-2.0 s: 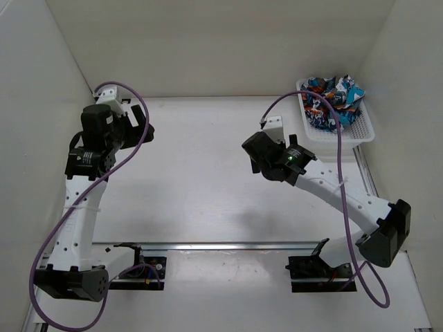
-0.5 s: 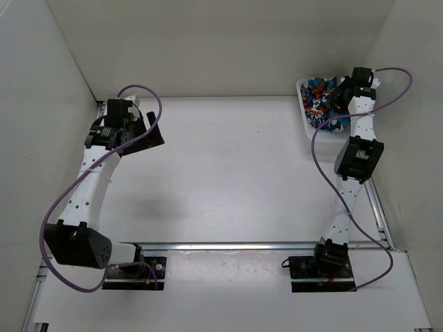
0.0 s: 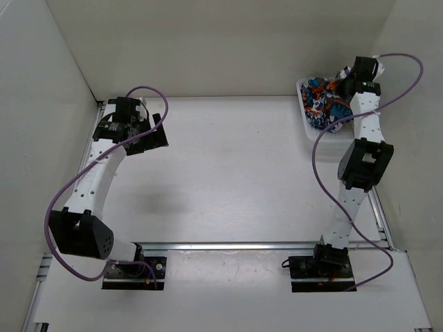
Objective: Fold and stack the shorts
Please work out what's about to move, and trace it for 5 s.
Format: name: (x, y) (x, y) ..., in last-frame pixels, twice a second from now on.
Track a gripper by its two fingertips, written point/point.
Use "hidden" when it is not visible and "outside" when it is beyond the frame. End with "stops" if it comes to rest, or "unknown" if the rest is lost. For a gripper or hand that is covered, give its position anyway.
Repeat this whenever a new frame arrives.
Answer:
patterned blue and orange shorts: (332, 101) (321, 93) (255, 184) (253, 187) (253, 187) (250, 183) (253, 183) (200, 111) (217, 133) (223, 140) (223, 140)
robot's left gripper: (145, 150)/(167, 144) (131, 150)/(155, 141) (130, 152)/(153, 141) (171, 164)/(192, 158) (198, 170)/(198, 170) (189, 161)/(207, 154) (200, 161)/(200, 161) (150, 69)/(150, 69) (227, 120)/(247, 124) (187, 127)/(191, 127) (166, 180)/(184, 170)
robot's right gripper: (338, 91)/(338, 91) (309, 39)/(309, 39) (221, 150)/(243, 145) (284, 168)/(307, 175) (280, 200)/(282, 201) (273, 172)/(273, 172) (276, 180)/(276, 180) (267, 90)/(267, 90) (291, 129)/(311, 136) (282, 153)/(301, 157) (222, 193)/(240, 184)

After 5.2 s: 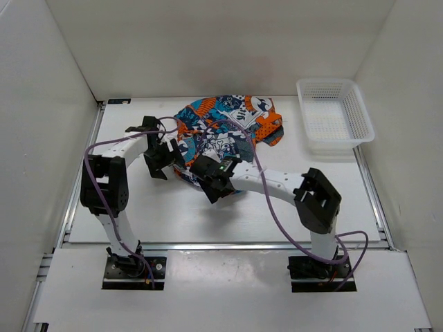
patterned blue and orange shorts: (223, 140) (223, 140) (228, 147) (230, 153) (230, 158) (230, 158) (230, 152) (227, 133) (229, 125) (241, 168) (246, 169)
robot's left gripper: (168, 178)/(185, 168) (179, 163)/(179, 163) (178, 125)/(178, 125) (174, 179)/(178, 177) (161, 187)/(179, 176) (176, 179)/(177, 179) (177, 177)/(178, 177) (171, 135)/(172, 134) (155, 100)/(156, 99) (161, 129)/(162, 129) (184, 136)/(185, 135)
robot's right gripper: (218, 196)/(235, 185) (234, 182)/(234, 182) (294, 121)/(294, 121) (291, 191)/(304, 198) (282, 201)/(296, 211) (274, 208)/(286, 222) (269, 204)/(277, 215) (284, 136)/(284, 136) (345, 94)/(345, 94) (377, 96)/(377, 96) (288, 88)/(288, 88)

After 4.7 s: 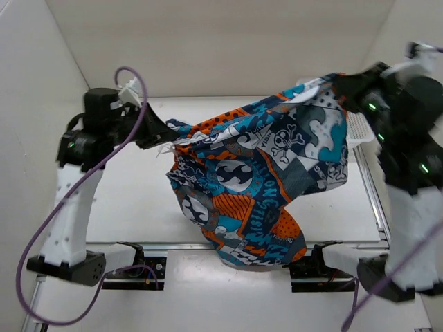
patterned blue and orange shorts: (258, 169) (234, 169) (221, 148) (223, 108) (217, 142) (215, 163) (215, 163) (214, 161) (213, 154) (213, 158) (213, 160)
robot's left gripper: (178, 135)/(179, 134) (181, 134)/(182, 133) (175, 104)/(175, 104) (150, 76)/(151, 75) (151, 188)/(167, 174) (149, 173)/(153, 169) (156, 215)/(170, 198) (166, 200)/(166, 200) (166, 155)/(167, 155) (167, 190)/(167, 190) (166, 190)/(166, 190)
robot's right gripper: (335, 76)/(335, 76) (269, 118)/(269, 118) (277, 90)/(277, 90) (310, 71)/(310, 71) (283, 182)/(301, 184) (286, 176)/(287, 176) (271, 203)/(283, 211) (265, 198)/(271, 204) (270, 158)/(270, 158) (258, 209)/(270, 216) (257, 203)/(265, 212)

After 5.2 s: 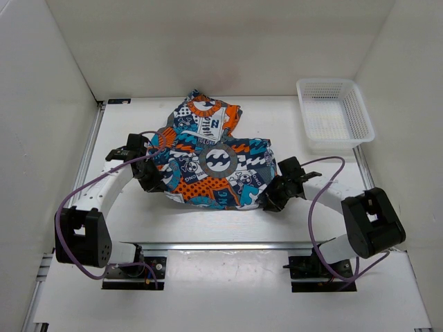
patterned blue and orange shorts: (213, 160) (210, 151) (209, 141) (219, 164) (220, 164) (221, 162) (220, 164) (217, 188) stops
robot's left gripper: (166, 190)/(166, 190) (166, 184)/(166, 184) (174, 175)/(174, 175) (155, 174)/(169, 167) (145, 176)/(159, 166) (155, 160)/(155, 160) (152, 155)/(152, 155) (148, 157)/(148, 157) (136, 151)/(154, 142) (144, 159)/(159, 152) (155, 153)/(155, 153)
robot's right gripper: (257, 200)/(264, 208) (266, 188)/(266, 188) (284, 157)/(284, 157) (293, 171)/(305, 179) (276, 144)/(282, 146) (243, 120)/(257, 125) (249, 135)/(249, 135) (264, 176)/(264, 176) (258, 132)/(271, 136) (249, 118)/(258, 120) (243, 121)/(251, 124)

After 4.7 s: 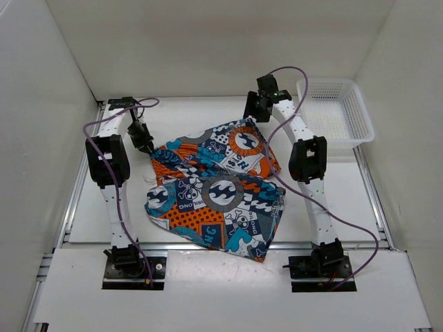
patterned blue and orange shorts: (218, 189) (218, 189) (218, 188) (218, 188) (218, 188) (218, 188) (213, 175) (207, 177) (202, 194) (198, 210) (198, 211)
robot's left gripper: (153, 154)/(155, 153) (155, 153)/(155, 153) (155, 153)/(155, 153) (154, 153)/(154, 153) (155, 153)/(155, 153) (155, 153)/(155, 153) (149, 130)/(149, 130) (149, 131)/(149, 130) (137, 145)/(137, 145) (124, 191)/(141, 173) (128, 189)/(142, 175)
robot's right gripper: (244, 118)/(256, 121) (240, 120)/(251, 124) (242, 119)/(244, 120) (245, 116)/(256, 120) (241, 111)/(253, 115) (244, 120)/(245, 120) (252, 103)/(252, 103) (261, 101)/(261, 101) (243, 189)/(243, 189) (236, 258)/(244, 250) (253, 210)/(275, 212)

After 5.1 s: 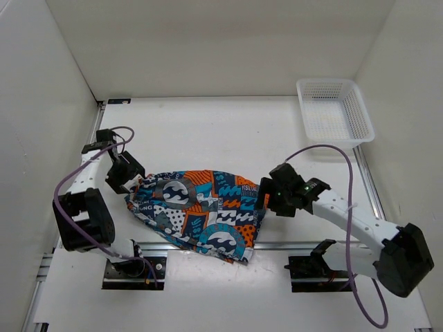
patterned blue and orange shorts: (198, 211) (199, 204) (214, 178) (218, 171) (218, 171) (218, 170) (218, 167) (213, 169) (209, 172) stops
robot's left gripper: (130, 192)/(144, 178) (134, 189)/(145, 179) (145, 159)/(161, 147) (139, 180)/(158, 168) (154, 190)/(170, 180) (158, 189)/(169, 184) (161, 169)/(161, 169) (144, 147)/(144, 147) (132, 188)/(152, 179) (133, 183)/(148, 174) (129, 190)/(148, 178)
robot's right gripper: (255, 208)/(275, 213) (249, 206)/(251, 206) (260, 149)/(265, 151) (268, 152)/(282, 156) (268, 193)/(284, 201) (270, 186)/(277, 192) (276, 171)/(276, 171) (262, 154)/(262, 154) (257, 189)/(278, 191) (256, 181)/(269, 182) (255, 201)/(256, 202)

